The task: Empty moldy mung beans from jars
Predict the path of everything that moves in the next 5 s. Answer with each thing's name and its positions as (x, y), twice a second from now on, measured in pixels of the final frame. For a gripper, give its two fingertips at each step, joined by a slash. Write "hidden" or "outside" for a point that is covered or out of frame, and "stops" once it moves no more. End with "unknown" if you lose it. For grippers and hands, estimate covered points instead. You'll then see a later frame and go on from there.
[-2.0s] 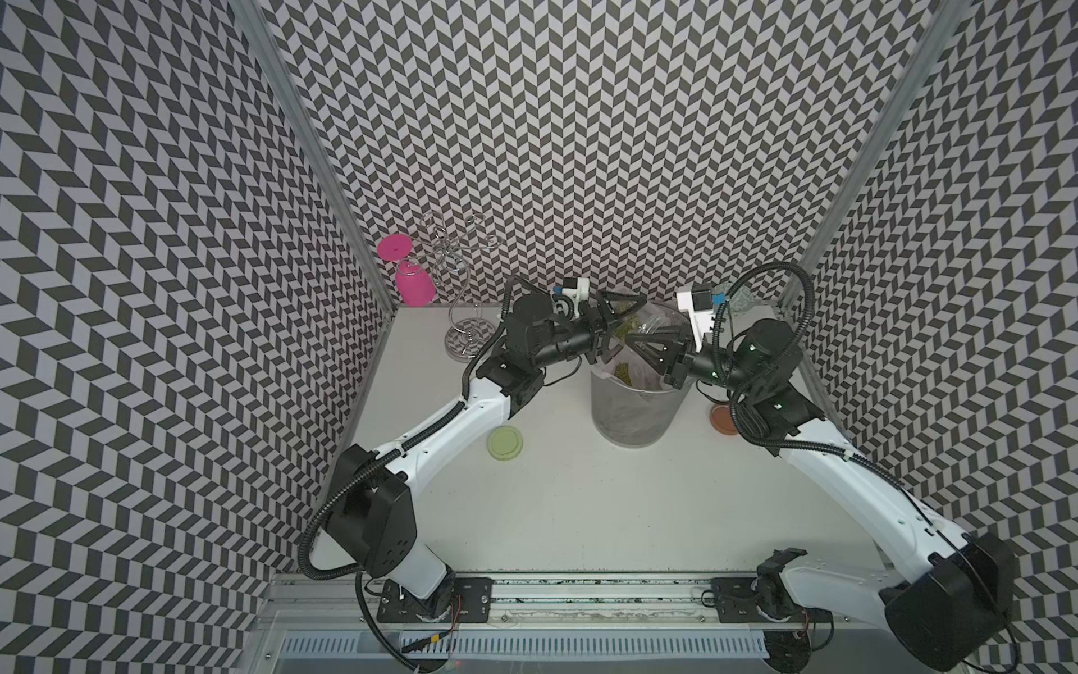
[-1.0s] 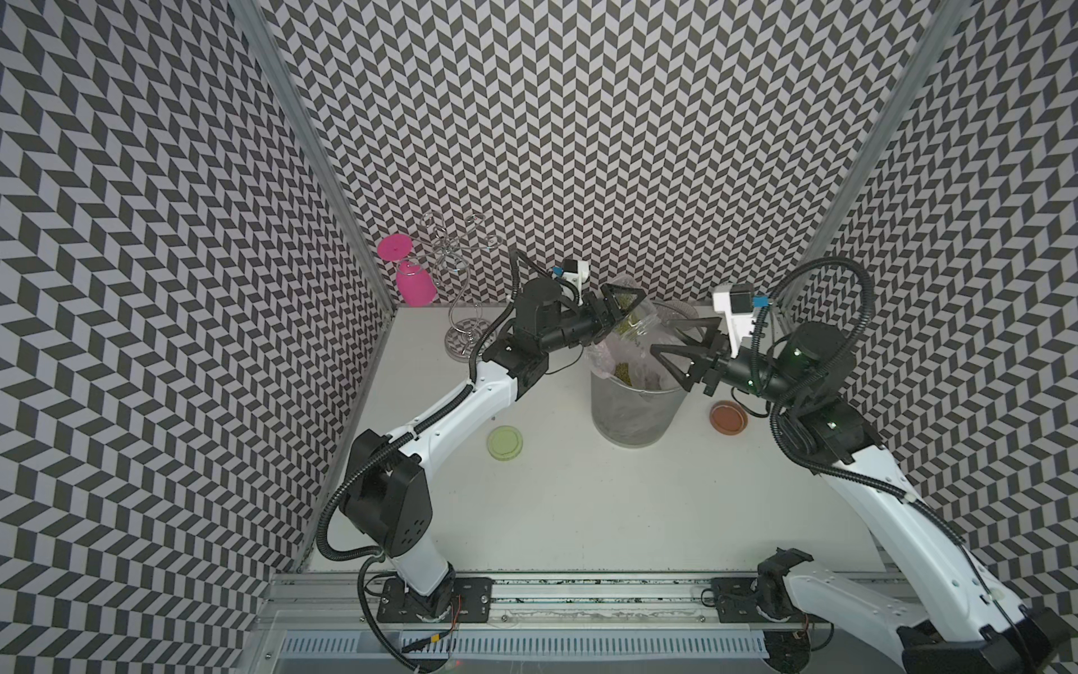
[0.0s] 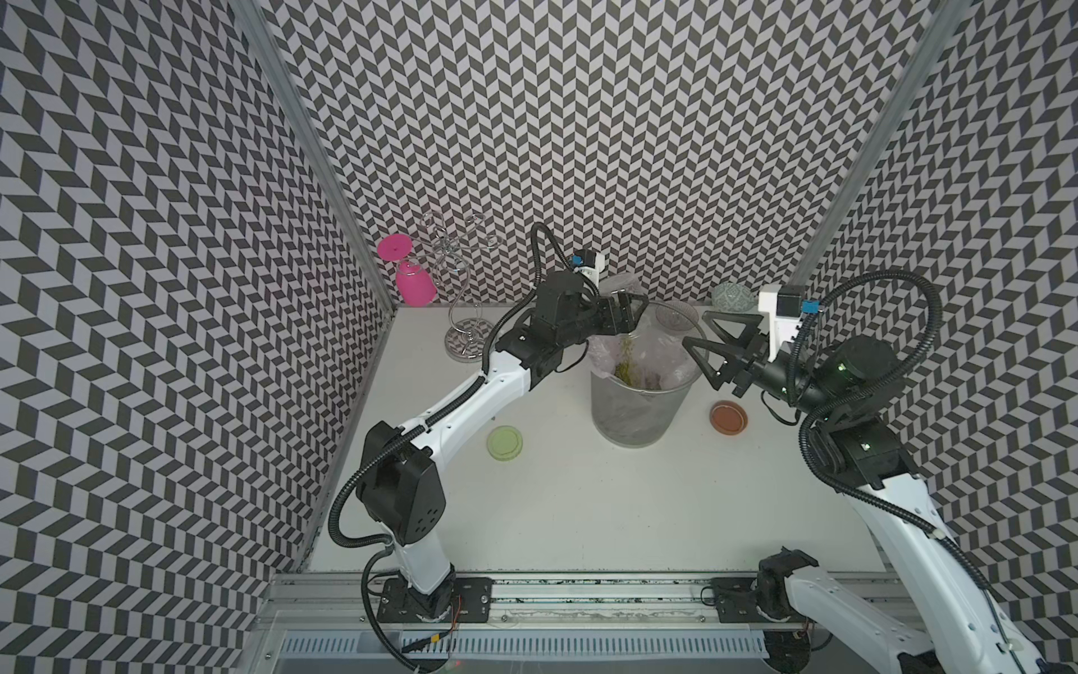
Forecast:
clear glass jar: (625, 297) (629, 300) (646, 316) (654, 327) (660, 329) (653, 304) (652, 319) (658, 341) (651, 339) (662, 317) (625, 300)
robot's left gripper: (612, 301)/(645, 299) (613, 299)/(652, 307) (618, 305)/(660, 322) (624, 303)/(667, 324) (632, 314)/(675, 335) (616, 294)/(658, 304) (636, 317)/(678, 337) (633, 320)/(670, 343) (631, 309)/(664, 331) (632, 305)/(675, 326) (613, 304)/(649, 310)

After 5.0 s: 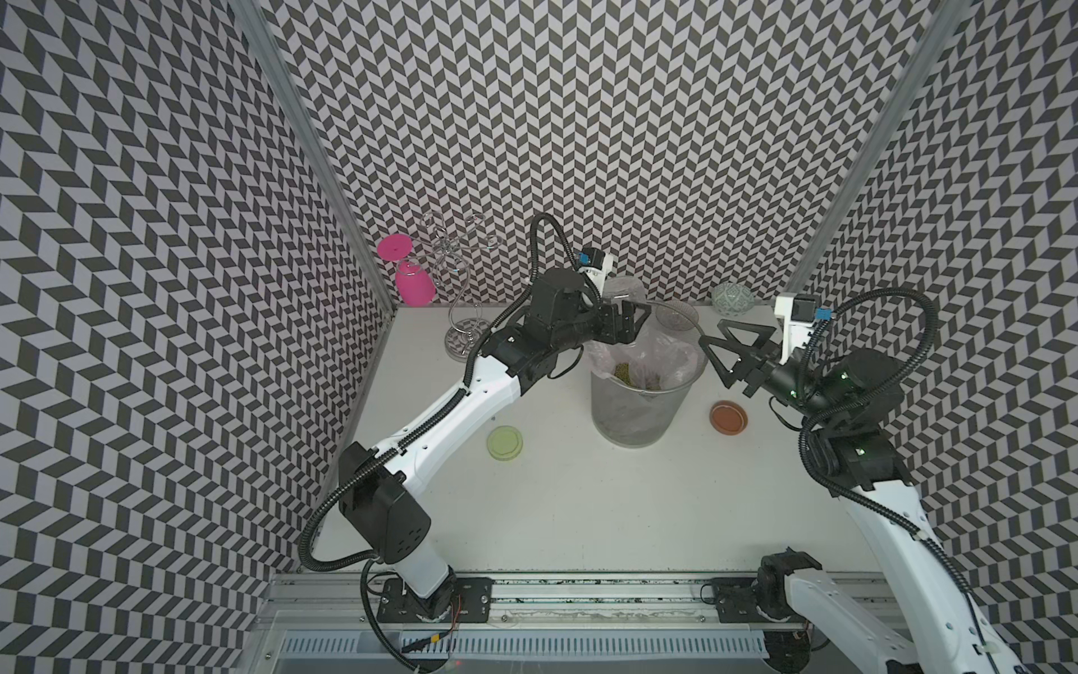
clear glass jar: (625, 300) (618, 305) (552, 324) (524, 368) (510, 372) (509, 372) (508, 371) (507, 371) (508, 372) (516, 375) (533, 385)
robot's left gripper: (613, 304)/(649, 310) (610, 310)/(641, 310) (548, 314)/(561, 297) (518, 379)/(524, 353) (509, 373)/(510, 348) (512, 375)/(510, 349) (513, 373)/(509, 347) (513, 372)/(506, 345) (506, 381)/(502, 351) (459, 382)/(461, 354) (446, 393)/(458, 365)
robot's right gripper: (701, 337)/(719, 323) (700, 338)/(718, 324) (696, 344)/(710, 330) (593, 416)/(597, 392) (523, 416)/(535, 400) (498, 398)/(510, 386) (491, 386)/(497, 381) (492, 378)/(495, 376) (495, 381)/(497, 379) (510, 395)/(513, 393) (510, 394)/(514, 392)

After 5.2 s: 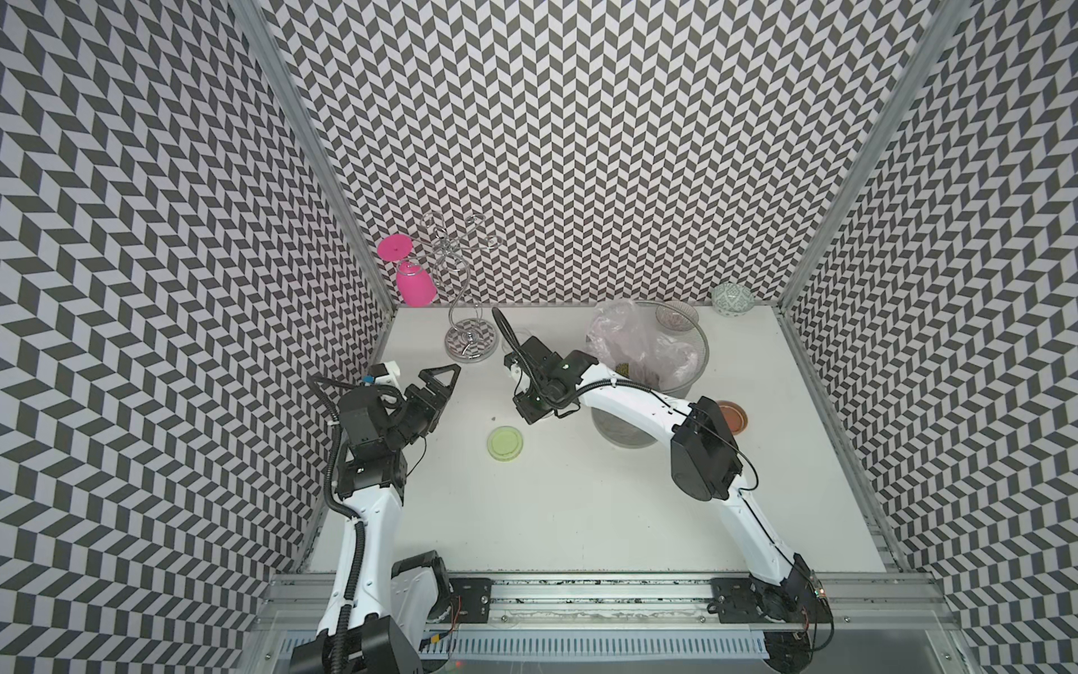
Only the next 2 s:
robot's left gripper: (446, 395)/(458, 367) (445, 393)/(459, 365) (440, 389)/(455, 362) (419, 373)/(456, 357) (427, 405)/(469, 398)
robot's right gripper: (523, 409)/(527, 406) (522, 406)/(539, 396) (508, 381)/(530, 366) (701, 310)/(739, 309) (723, 397)/(758, 404)

